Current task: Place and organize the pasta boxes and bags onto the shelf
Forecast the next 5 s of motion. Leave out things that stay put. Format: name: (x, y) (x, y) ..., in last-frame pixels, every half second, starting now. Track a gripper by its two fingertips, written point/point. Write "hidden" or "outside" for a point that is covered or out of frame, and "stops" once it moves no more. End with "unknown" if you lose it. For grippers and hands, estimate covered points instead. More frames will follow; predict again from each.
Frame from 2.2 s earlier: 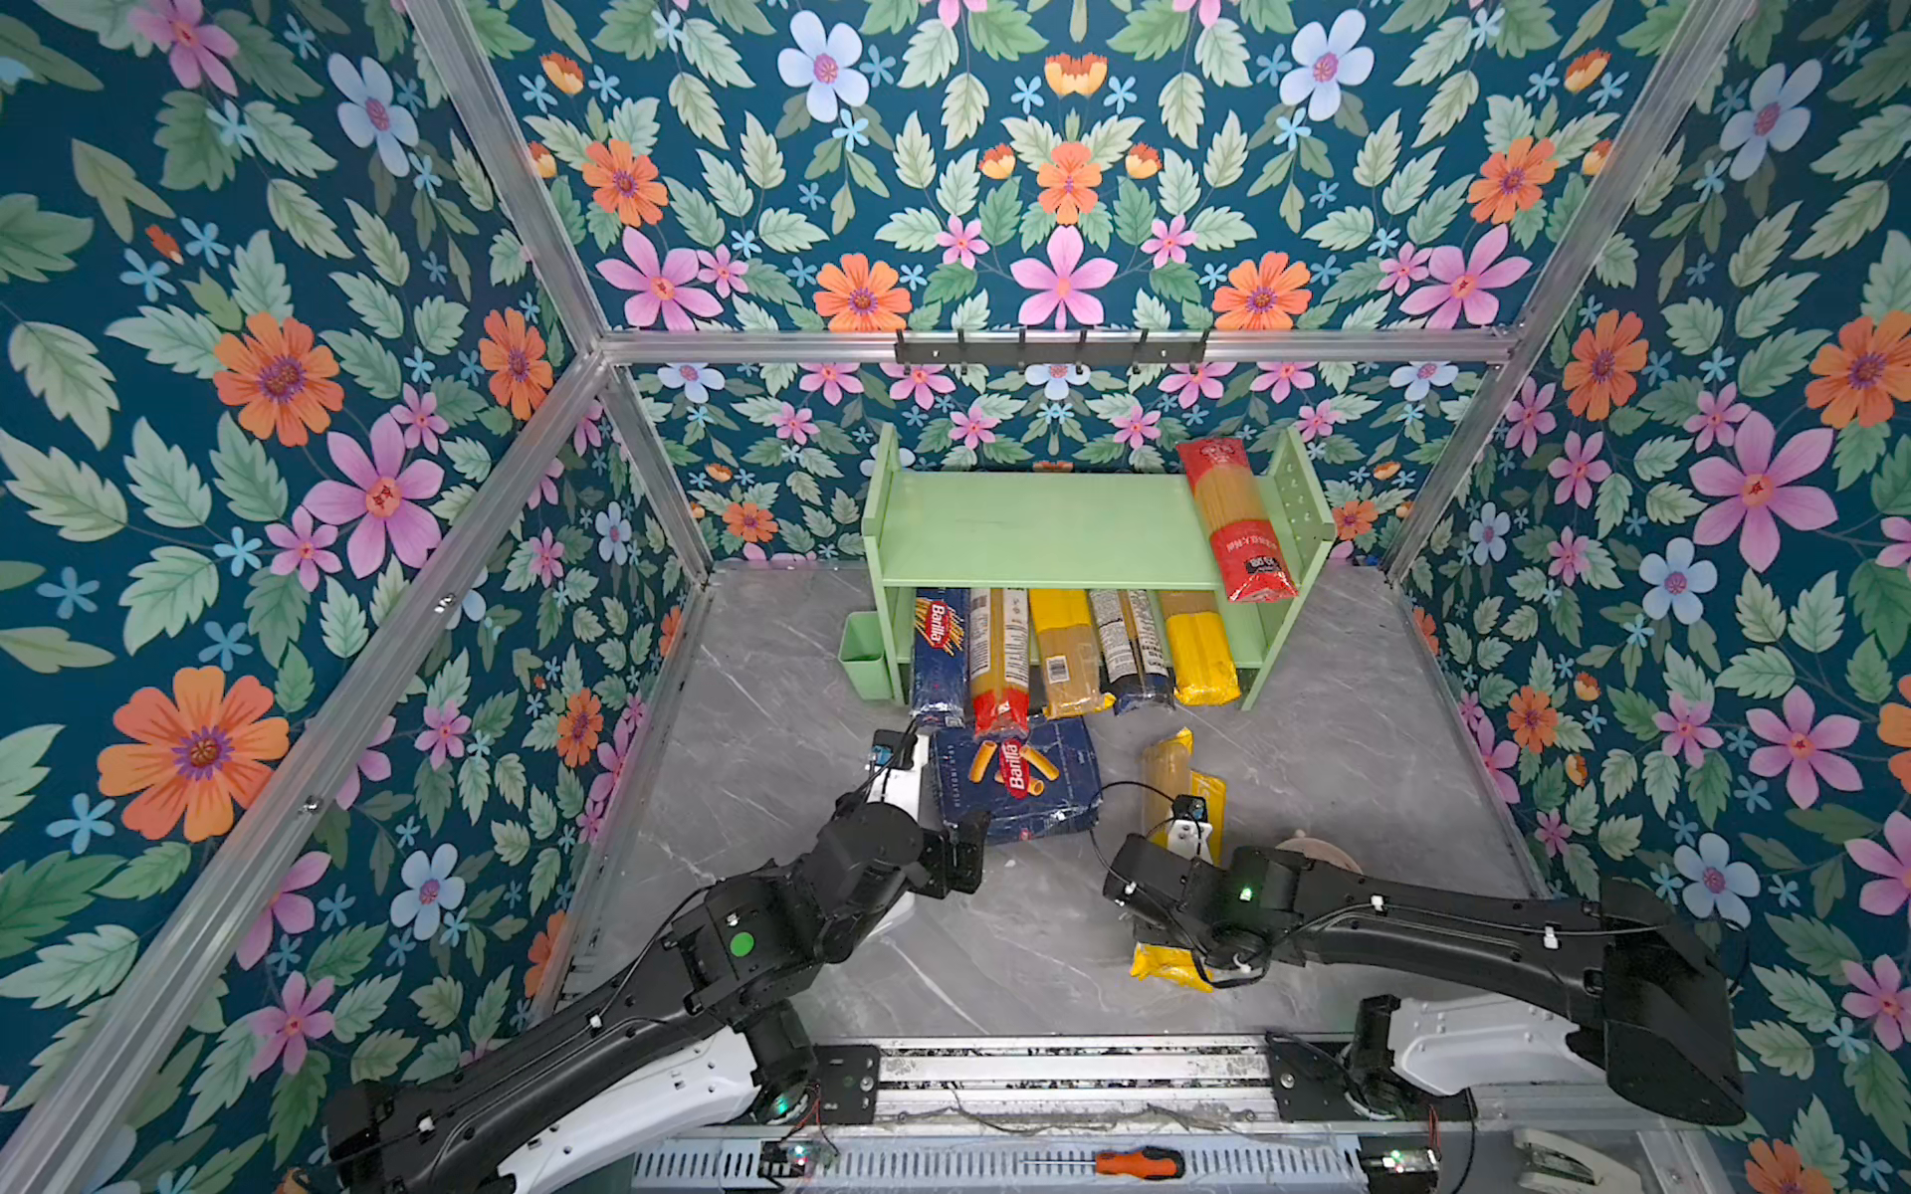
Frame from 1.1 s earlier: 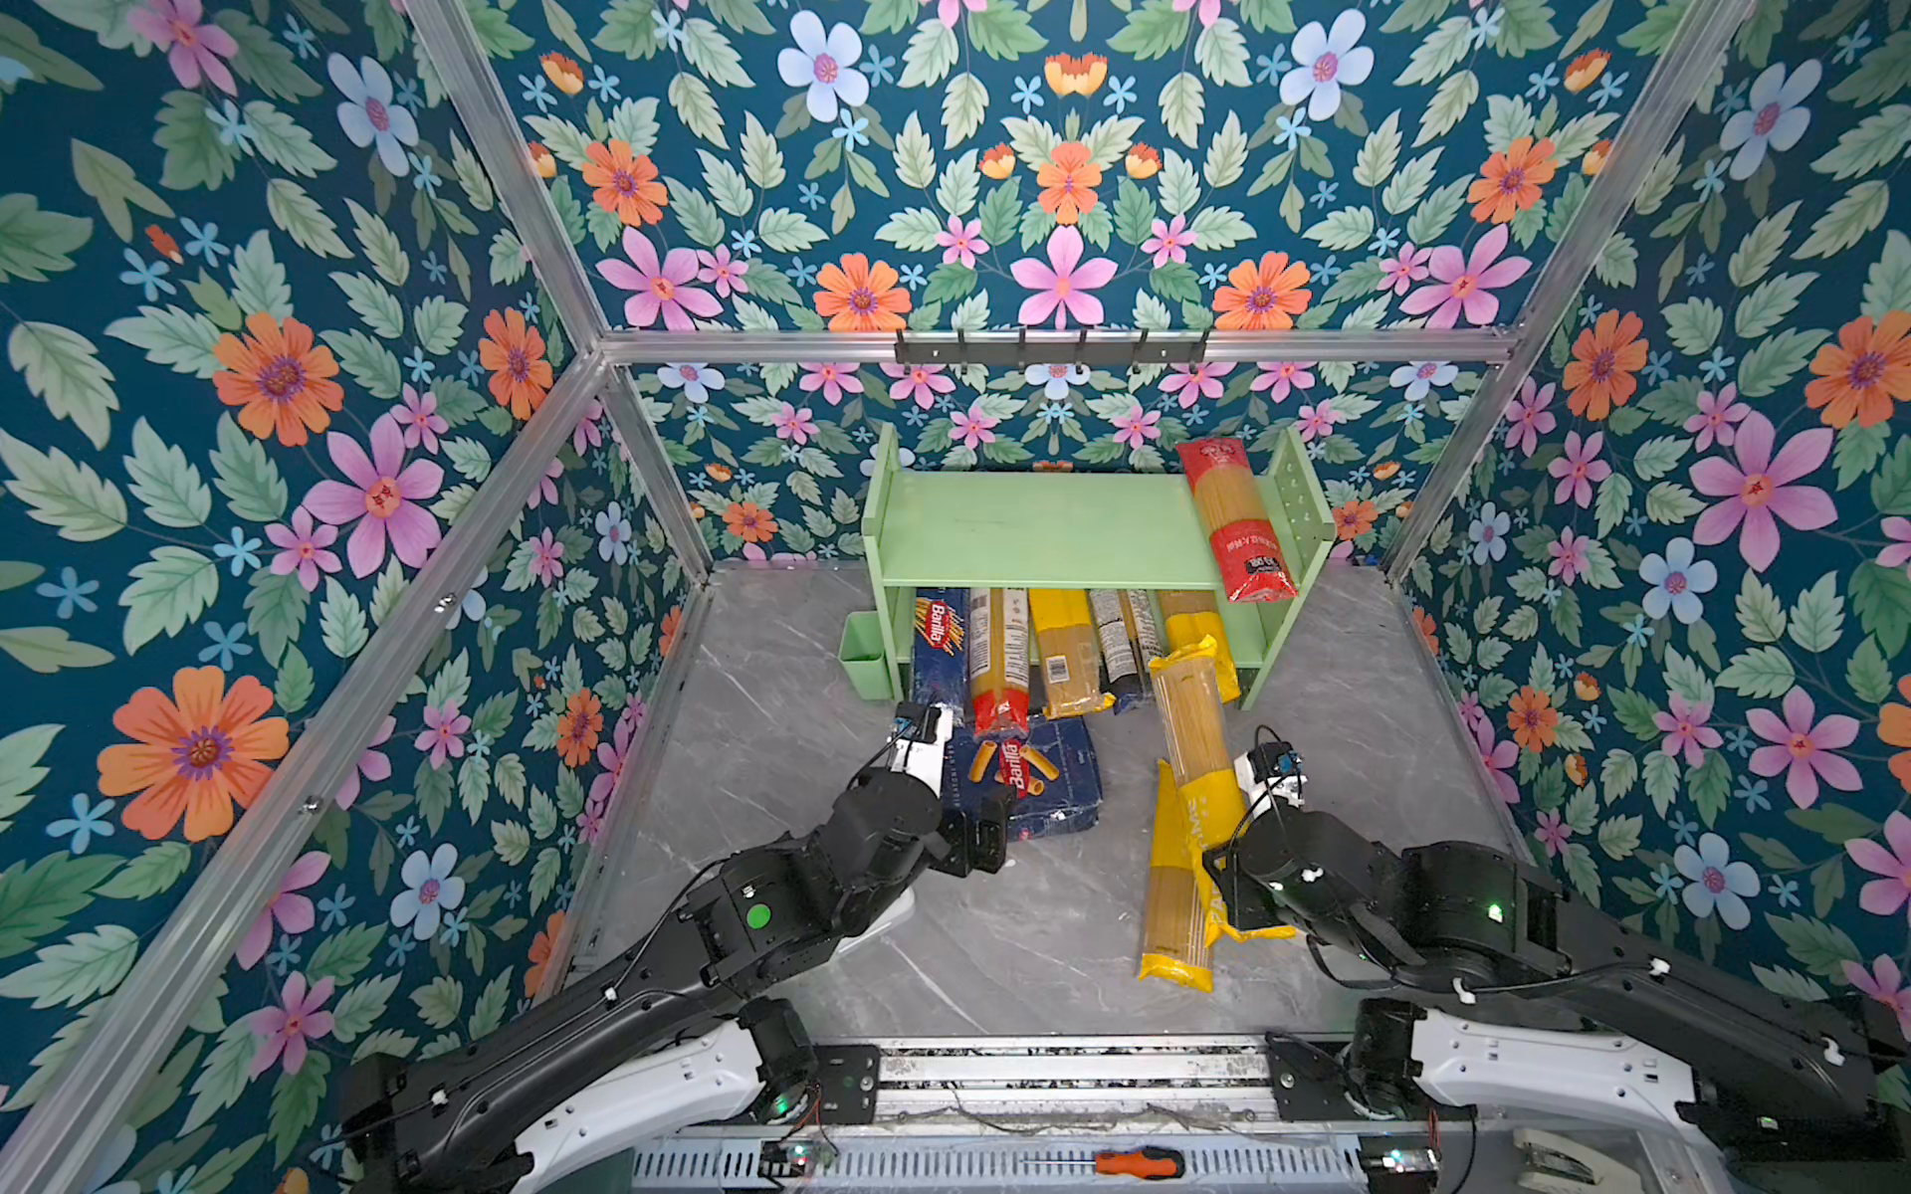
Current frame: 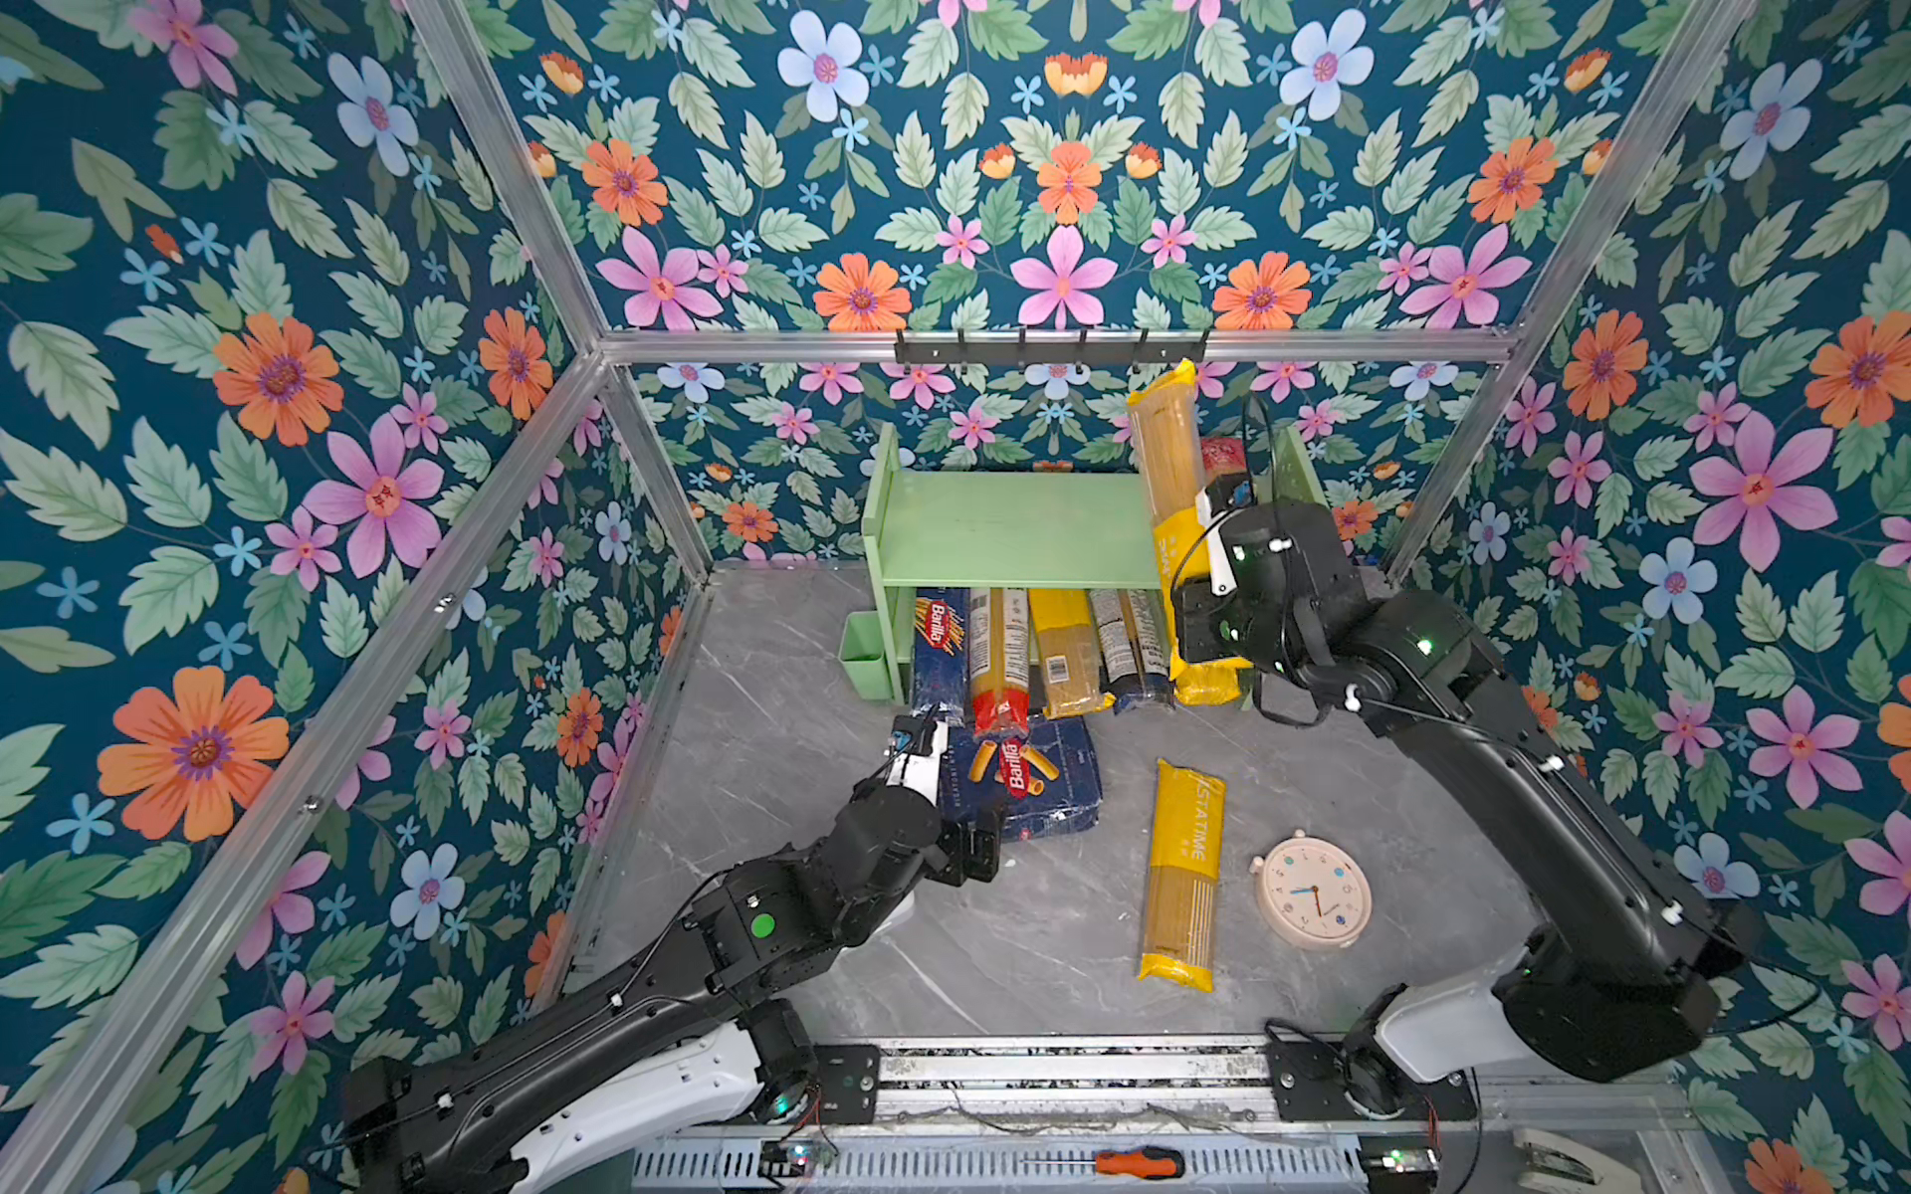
yellow spaghetti bag: (1179, 513) (1138, 475) (1140, 497) (1150, 519) stops
robot's left gripper: (924, 782)/(1006, 800) (959, 711)/(1046, 735) (1029, 610)/(1122, 648) (1027, 610)/(1119, 648) (1004, 645)/(1094, 680) (999, 692)/(1084, 722) (1011, 752)/(1089, 781) (1015, 779)/(1091, 807) (979, 784)/(1057, 808) (934, 793)/(1014, 813) (927, 798)/(1007, 817)
robot's right gripper: (1178, 595)/(1202, 592) (1136, 535)/(1157, 532) (1137, 549)/(1157, 546) (1122, 539)/(1199, 532) (1166, 571)/(1252, 563) (1216, 712)/(1306, 706) (1261, 813)/(1349, 815) (1246, 860)/(1329, 865) (1191, 888)/(1272, 885) (1158, 921)/(1240, 916) (1140, 934)/(1223, 933)

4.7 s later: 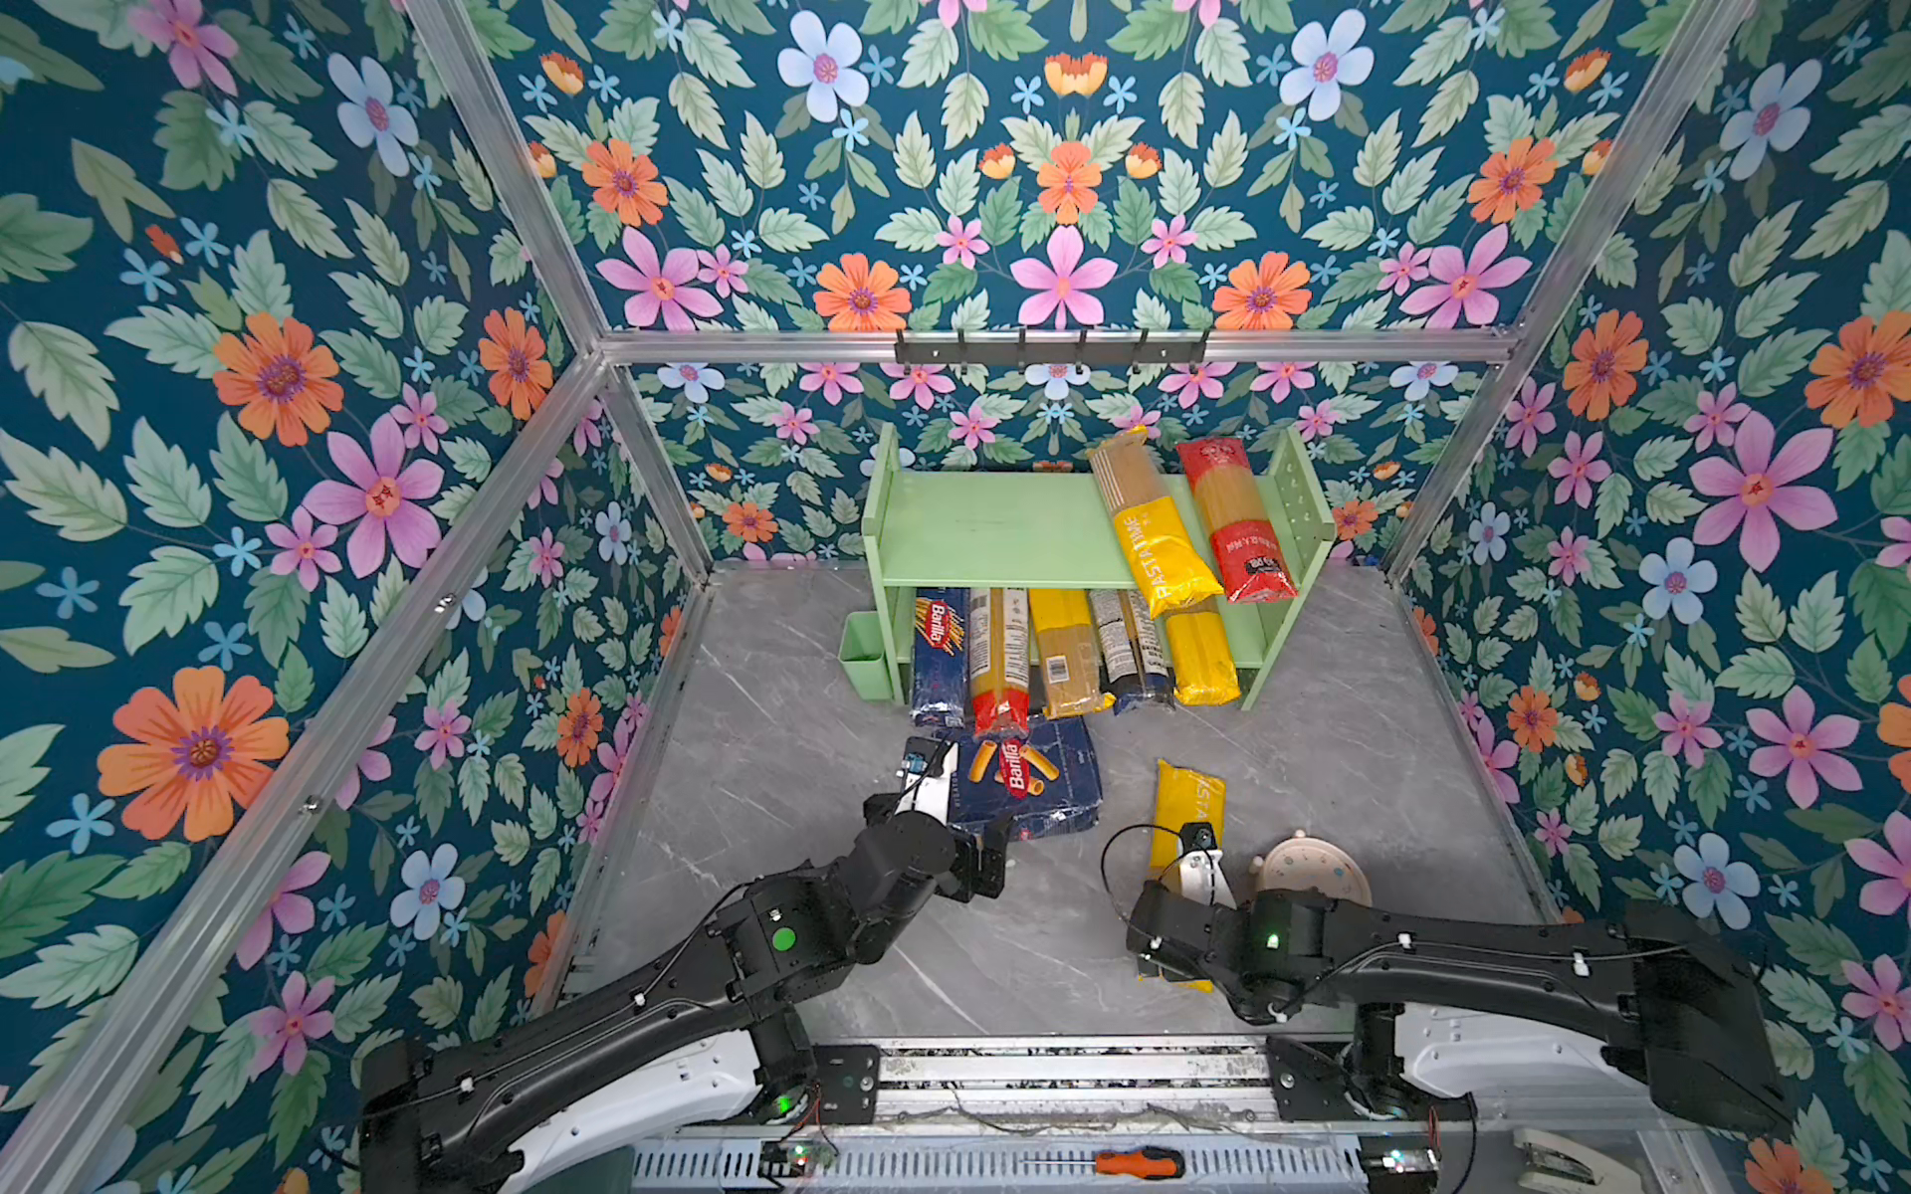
yellow spaghetti bag: (1183, 875) (1183, 875) (1174, 863) (1174, 875) (1176, 881) (1190, 845) (1184, 795) (1194, 716) (1153, 596) (1084, 531) (1065, 535)
robot's left gripper: (930, 796)/(1010, 816) (926, 798)/(1006, 817) (924, 799)/(1005, 816) (917, 793)/(998, 810) (912, 790)/(994, 806) (910, 786)/(993, 801) (912, 780)/(996, 795) (922, 779)/(1005, 796) (930, 730)/(1016, 753) (906, 627)/(994, 644) (894, 638)/(982, 654)
robot's right gripper: (1144, 932)/(1226, 926) (1145, 935)/(1226, 938) (1151, 915)/(1192, 920) (1155, 924)/(1184, 927) (1165, 932)/(1195, 933) (1190, 901)/(1220, 897) (1197, 861)/(1227, 850) (1203, 787)/(1236, 771) (1161, 654)/(1194, 645) (1079, 559)/(1108, 553) (1070, 560)/(1098, 556)

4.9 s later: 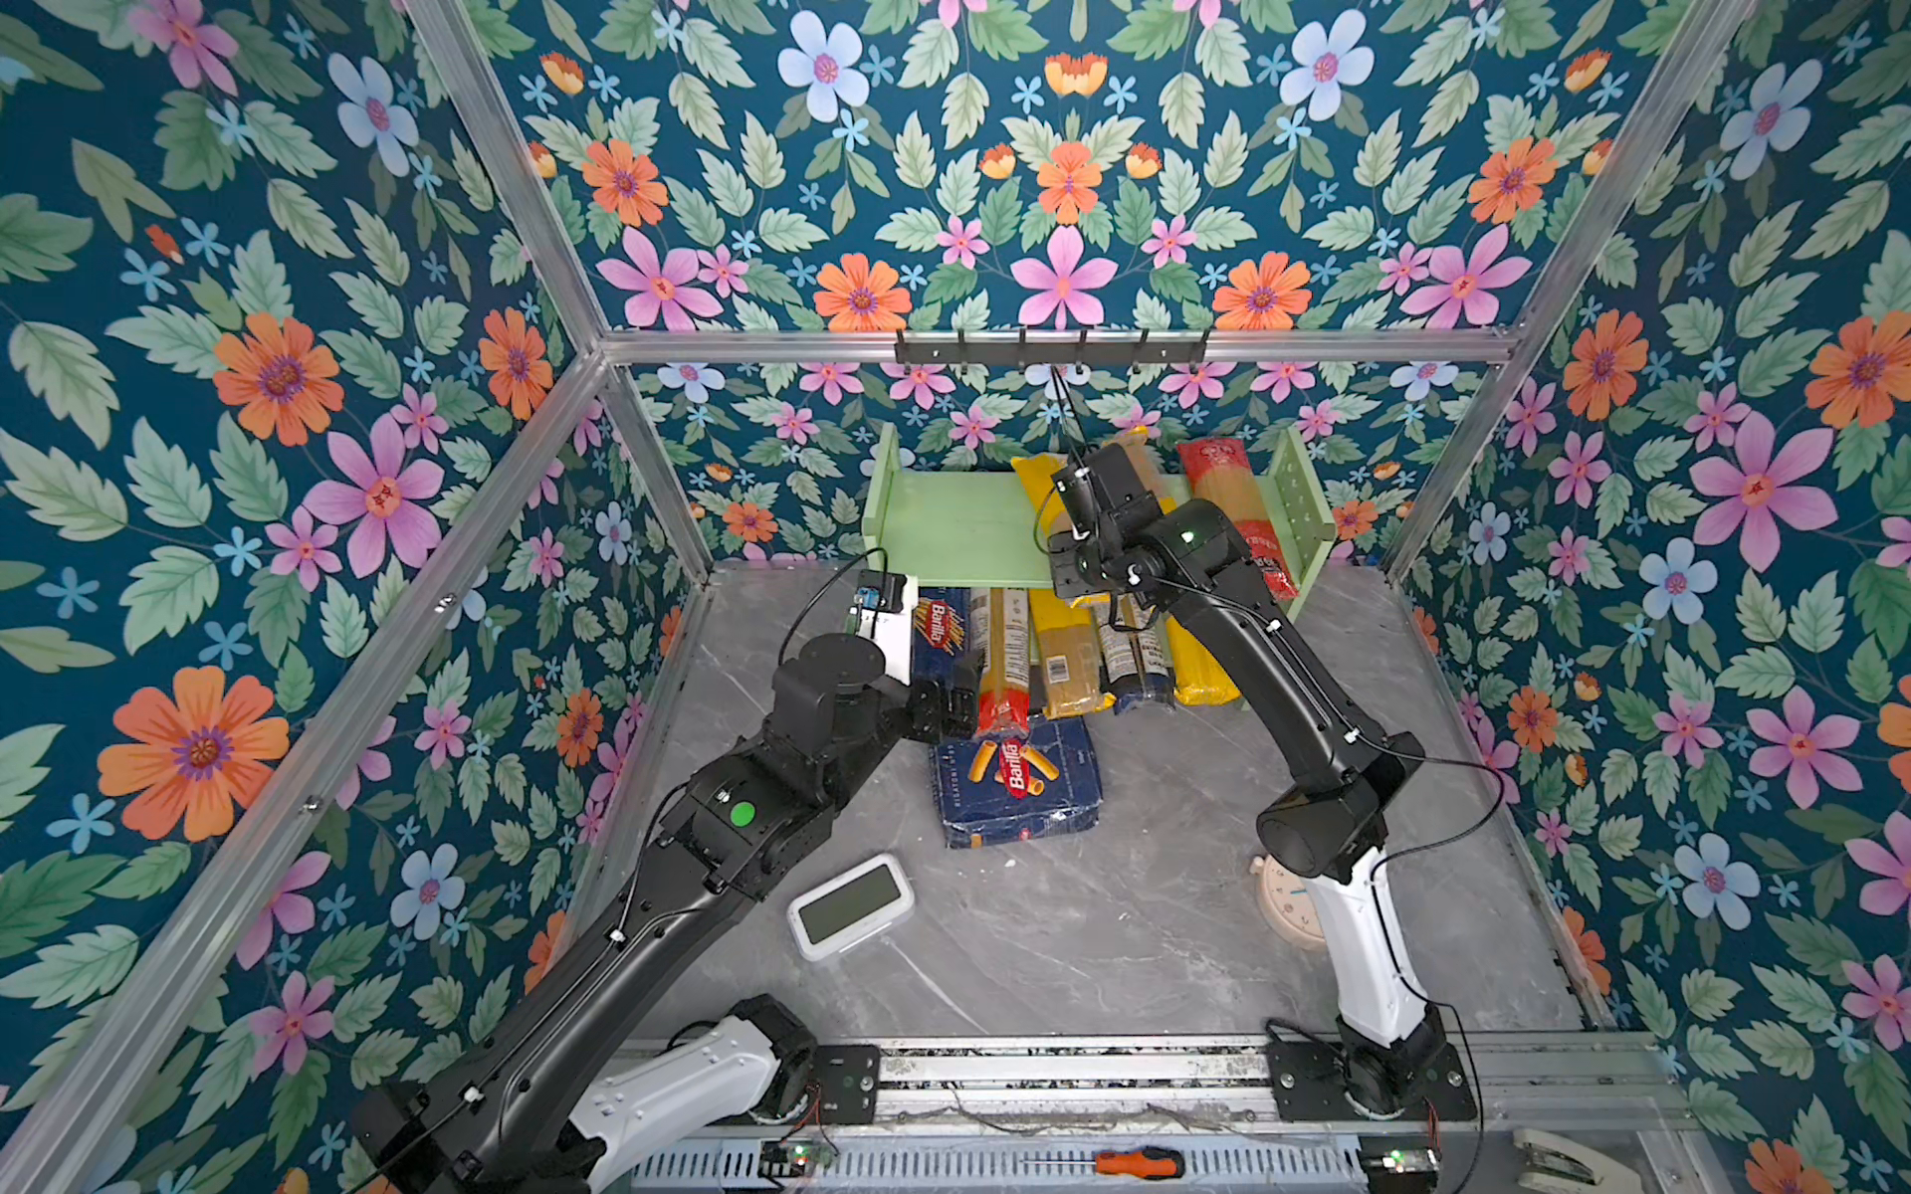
robot's left gripper: (894, 634)/(982, 650) (885, 666)/(971, 680) (851, 751)/(934, 753) (853, 813)/(928, 802) (869, 833)/(941, 819) (894, 816)/(957, 807) (911, 807)/(962, 801) (920, 807)/(962, 801) (940, 806)/(973, 802) (949, 809)/(980, 805) (950, 825)/(981, 822)
robot's right gripper: (1068, 559)/(1096, 555) (1056, 554)/(1117, 548) (1060, 636)/(1139, 618) (1139, 820)/(1213, 814) (1135, 832)/(1197, 842) (1120, 815)/(1176, 834) (1103, 801)/(1156, 822) (1079, 789)/(1126, 811) (1062, 780)/(1102, 800) (1047, 783)/(1089, 800) (1048, 824)/(1093, 841)

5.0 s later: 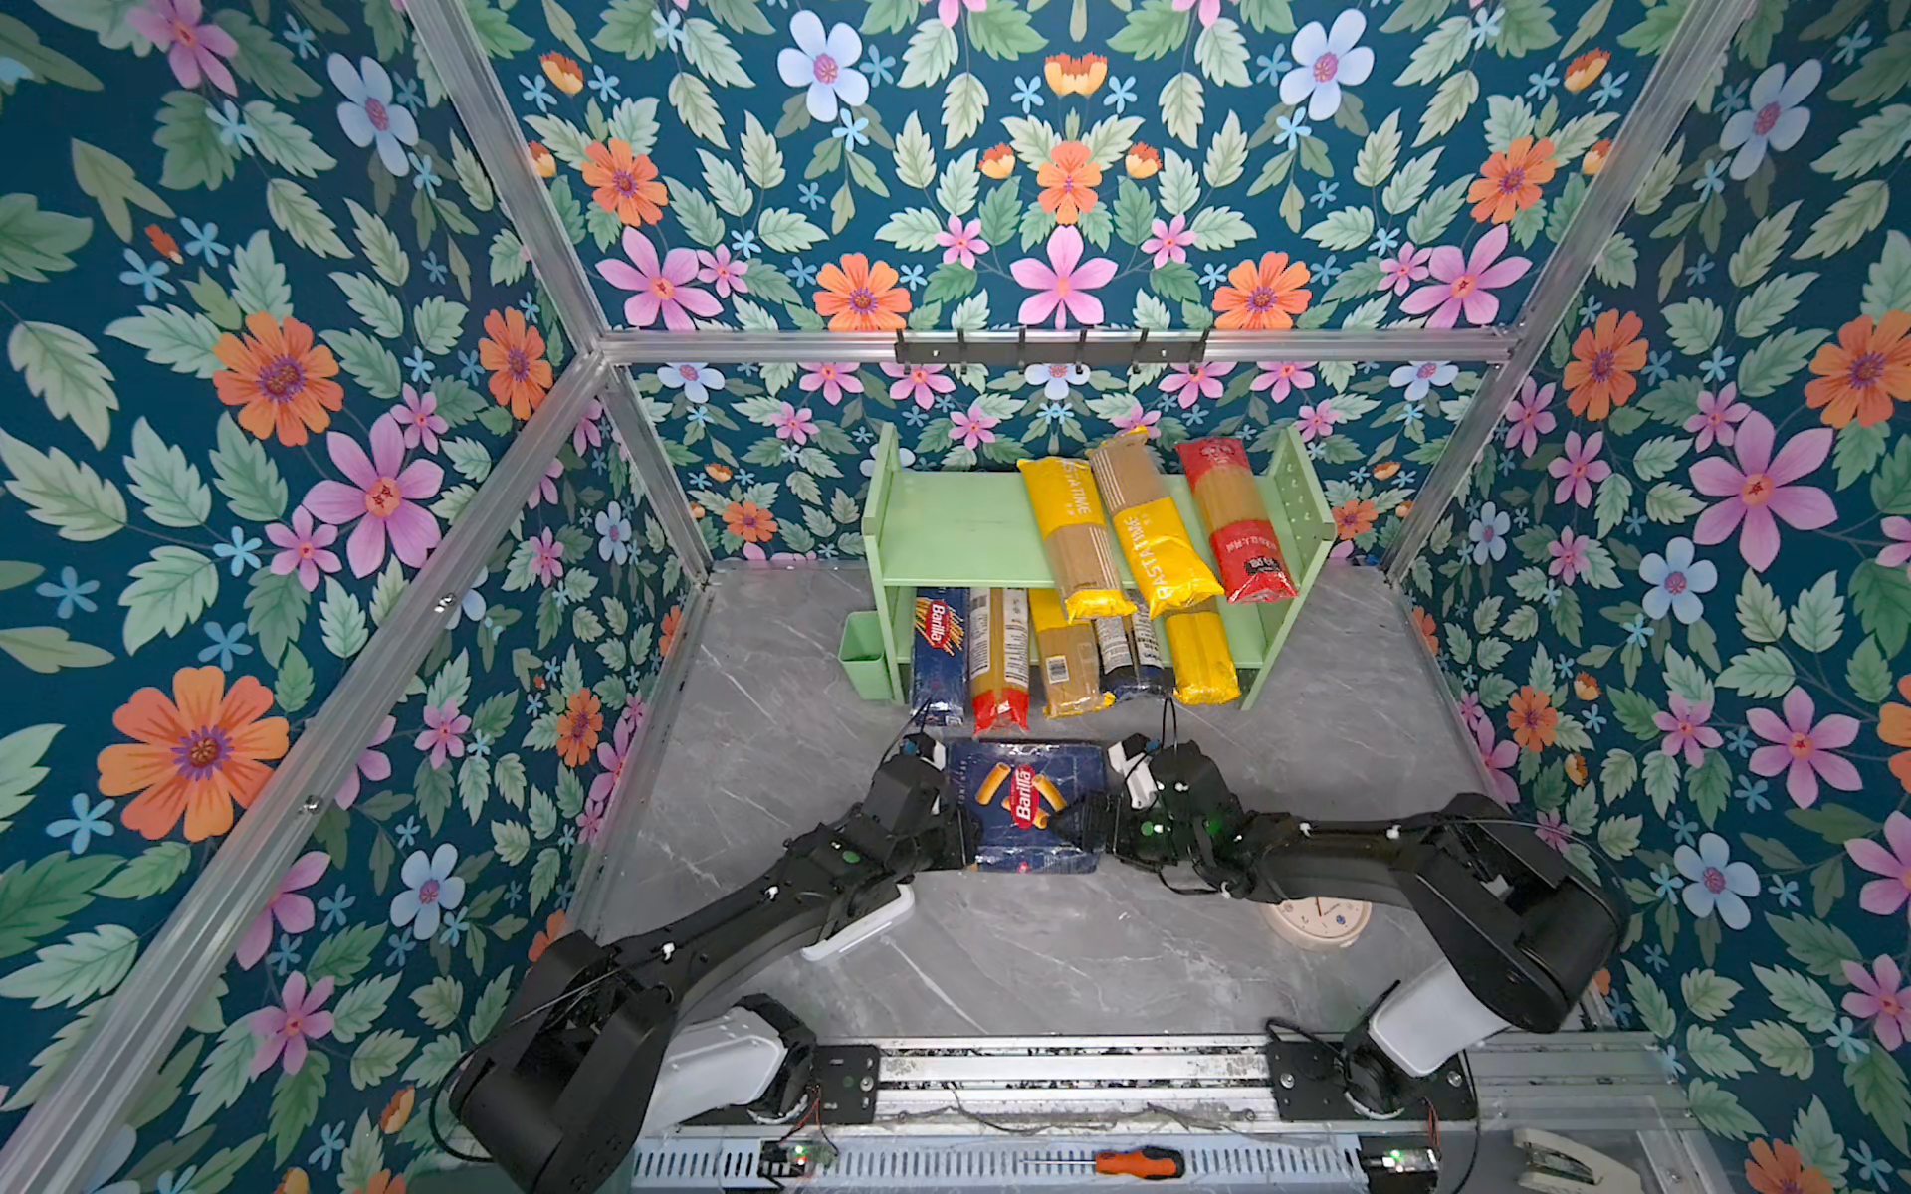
wide blue Barilla pasta box: (1027, 803) (1045, 821) (1049, 827) (1040, 811) (1036, 807) (1048, 826) (1069, 834) (1094, 823) (1116, 779) (1083, 656) (1019, 528)
robot's left gripper: (950, 825)/(981, 822) (959, 831)/(995, 831) (961, 832)/(996, 833) (965, 823)/(996, 822) (970, 813)/(1000, 813) (971, 836)/(1010, 839) (958, 807)/(1016, 815) (912, 784)/(981, 789) (883, 758)/(960, 761) (860, 739)/(943, 742) (844, 730)/(930, 732)
robot's right gripper: (1048, 825)/(1093, 841) (1088, 866)/(1140, 884) (1097, 841)/(1143, 863) (1060, 821)/(1101, 835) (1044, 817)/(1084, 828) (1064, 848)/(1088, 857) (1087, 867)/(1113, 875) (1125, 847)/(1152, 852) (1149, 790)/(1178, 790) (1120, 660)/(1153, 658) (1049, 508)/(1084, 512)

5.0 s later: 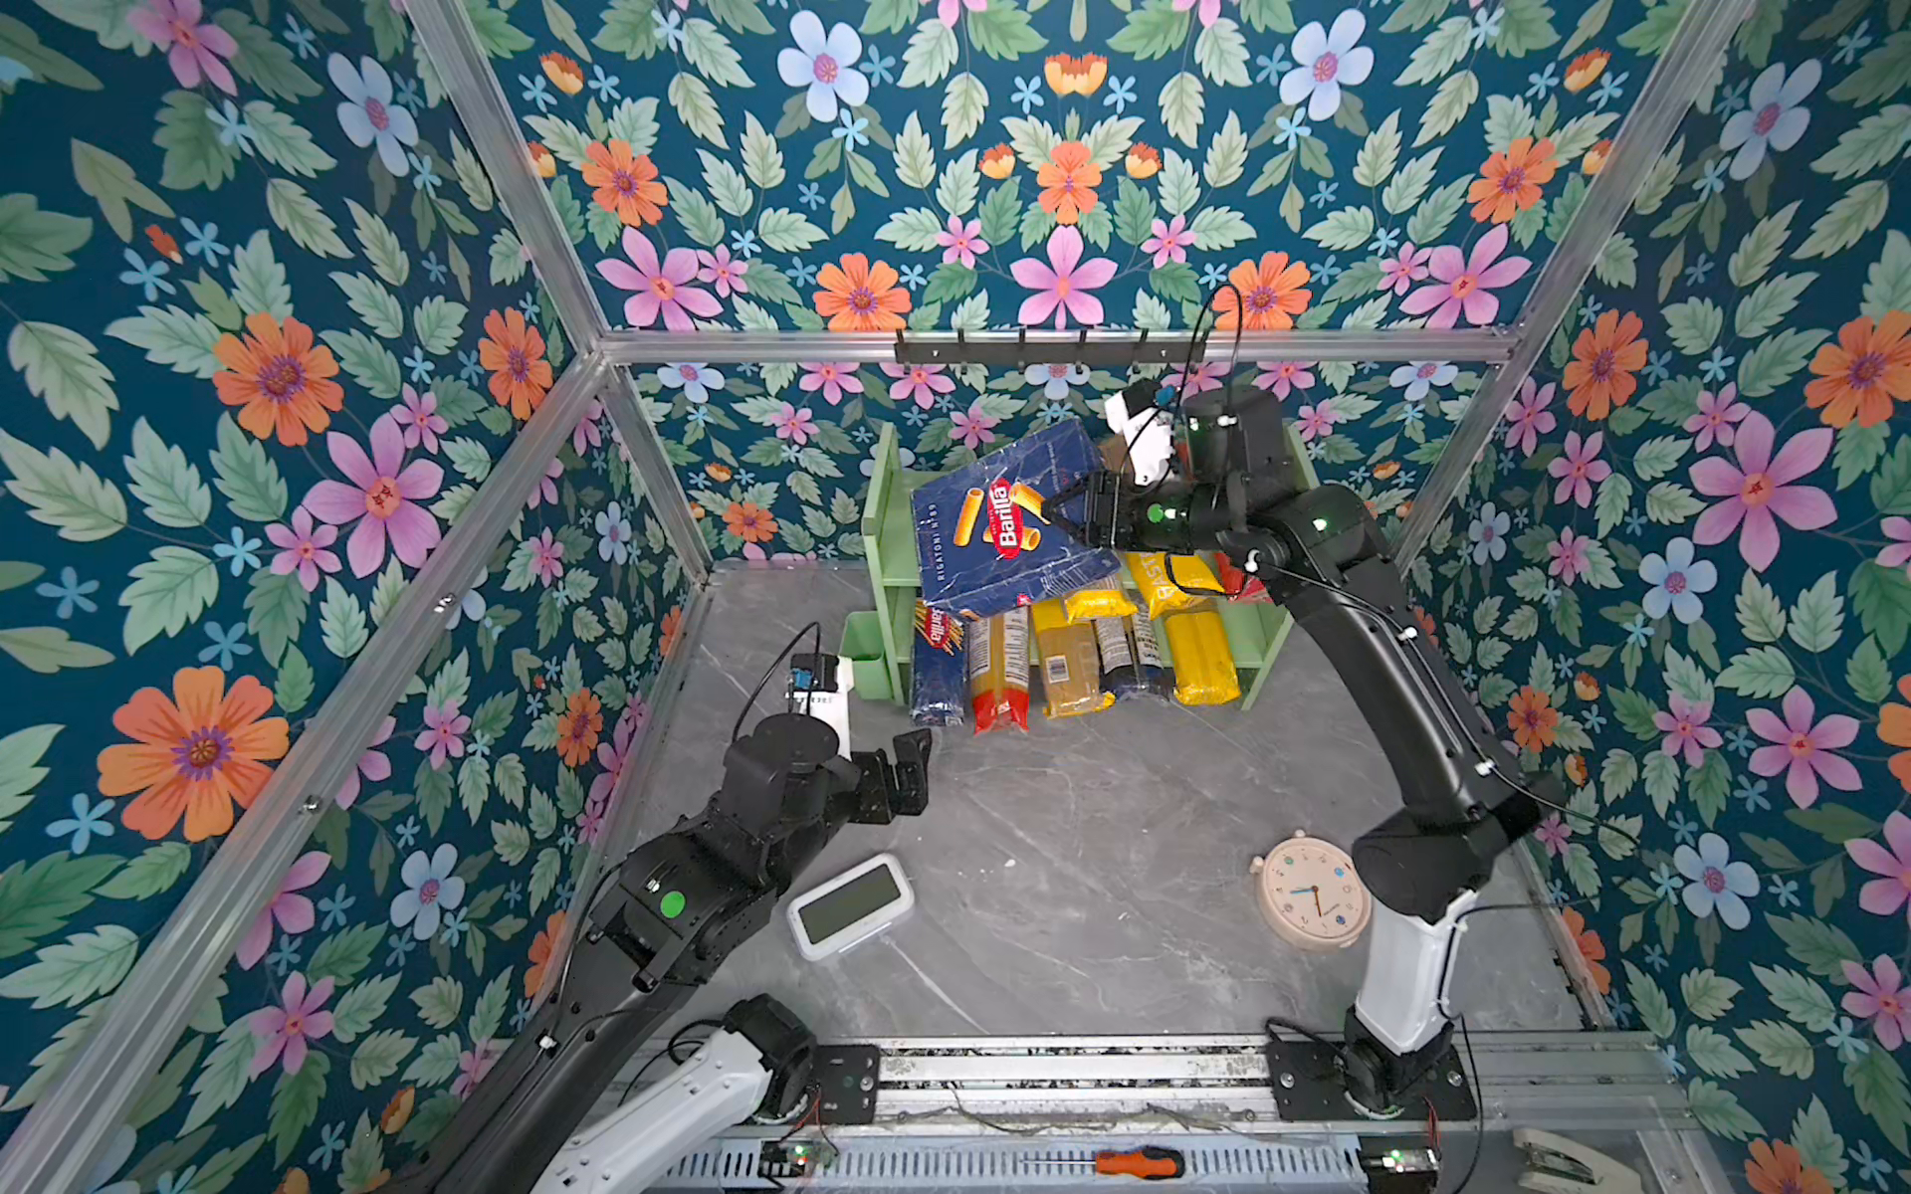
yellow spaghetti bag: (1078, 537) (1078, 537) (1078, 537) (1078, 537) (1078, 537) (1090, 537) (1106, 537) stops
wide blue Barilla pasta box: (1015, 519) (989, 513) stops
robot's right gripper: (1046, 502)/(1081, 506) (1019, 486)/(1050, 497) (1008, 489)/(1055, 506) (1024, 510)/(1088, 512) (1039, 572)/(1111, 554) (1071, 578)/(1116, 564) (1107, 572)/(1142, 561) (1111, 573)/(1159, 559) (1080, 561)/(1153, 543) (1151, 625)/(1241, 606) (1223, 761)/(1312, 751)

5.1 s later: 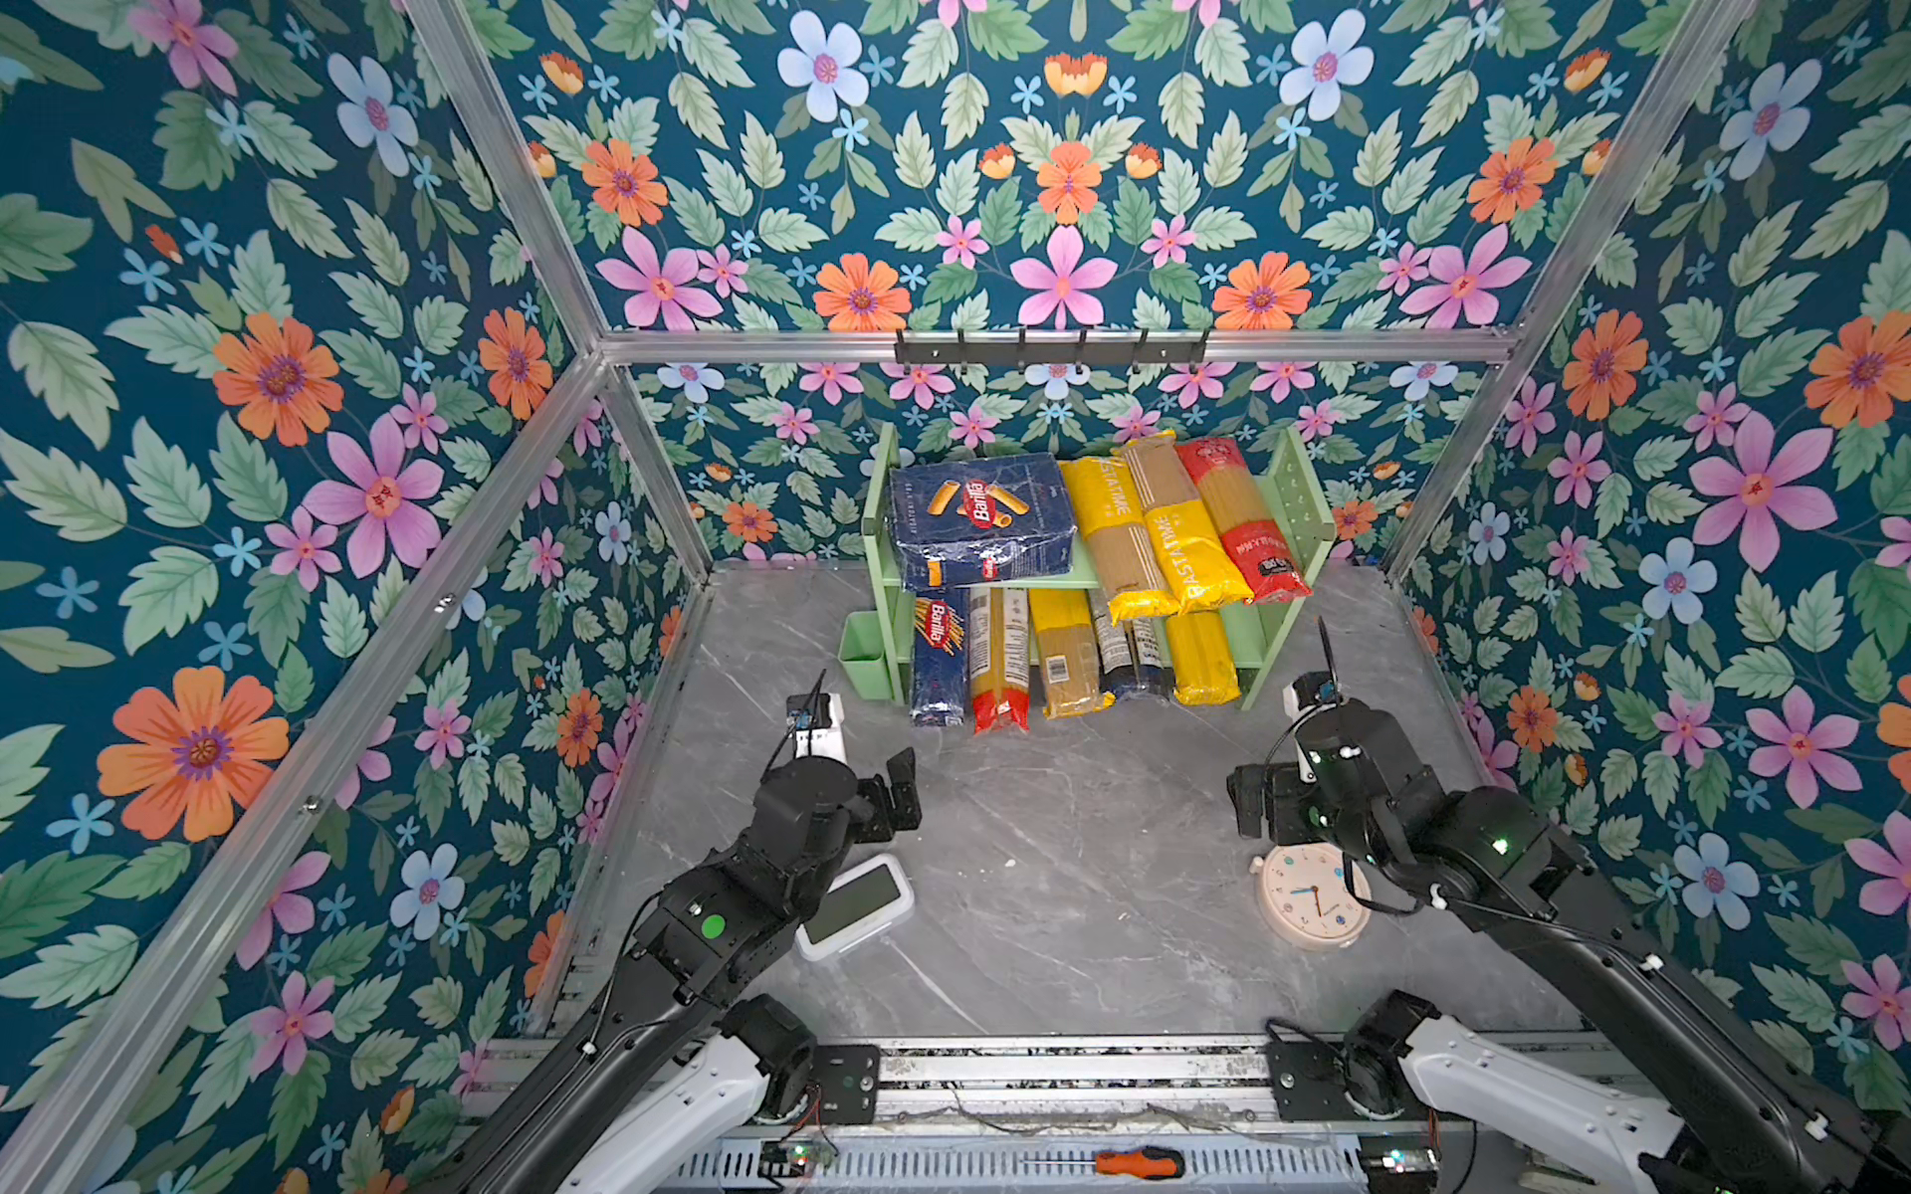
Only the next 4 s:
robot's left gripper: (825, 758)/(908, 751) (823, 772)/(903, 757) (819, 735)/(900, 730) (730, 718)/(810, 702) (721, 734)/(797, 717) (709, 737)/(785, 716) (737, 714)/(811, 705) stops
robot's right gripper: (1229, 786)/(1317, 779) (1248, 810)/(1337, 813) (1287, 800)/(1374, 817) (1312, 766)/(1398, 789) (1318, 748)/(1400, 771) (1301, 734)/(1375, 755) (1285, 727)/(1357, 742) (1277, 731)/(1348, 742) (1270, 732)/(1343, 739)

